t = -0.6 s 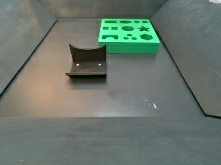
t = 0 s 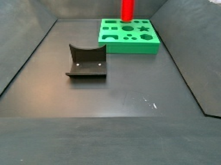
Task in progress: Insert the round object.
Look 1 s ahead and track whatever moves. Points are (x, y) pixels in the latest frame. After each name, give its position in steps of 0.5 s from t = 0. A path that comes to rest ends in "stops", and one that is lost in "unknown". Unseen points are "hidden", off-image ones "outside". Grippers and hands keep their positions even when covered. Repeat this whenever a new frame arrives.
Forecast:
red cylinder: (128, 10) (129, 14) (131, 15)

